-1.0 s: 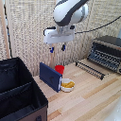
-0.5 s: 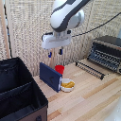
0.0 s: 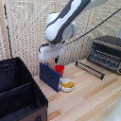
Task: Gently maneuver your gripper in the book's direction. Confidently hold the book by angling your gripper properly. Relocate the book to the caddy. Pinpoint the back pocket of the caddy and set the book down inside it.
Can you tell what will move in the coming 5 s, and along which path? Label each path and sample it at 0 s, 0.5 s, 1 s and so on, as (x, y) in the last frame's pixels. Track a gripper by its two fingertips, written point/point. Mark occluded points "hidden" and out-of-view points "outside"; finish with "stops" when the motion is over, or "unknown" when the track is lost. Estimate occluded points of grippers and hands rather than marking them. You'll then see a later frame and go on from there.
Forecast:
dark blue book: (50, 77) (50, 77) (50, 77) (49, 77) (45, 77) (42, 68) (41, 55) (40, 43) (41, 32) (36, 34) (29, 38)
gripper: (57, 62)/(48, 65) (55, 69)/(46, 72) (55, 72)/(46, 74) (51, 73)/(46, 75) (45, 73)/(43, 73) (42, 63)/(39, 63) (41, 51)/(38, 51) (39, 38)/(36, 38) (42, 27)/(39, 27) (41, 27)/(37, 26) (34, 32)/(31, 32)

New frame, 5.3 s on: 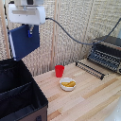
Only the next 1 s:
dark blue book: (25, 41) (17, 46) (9, 52)
gripper: (29, 35)/(26, 35) (19, 42)/(17, 41) (8, 46)/(6, 45)

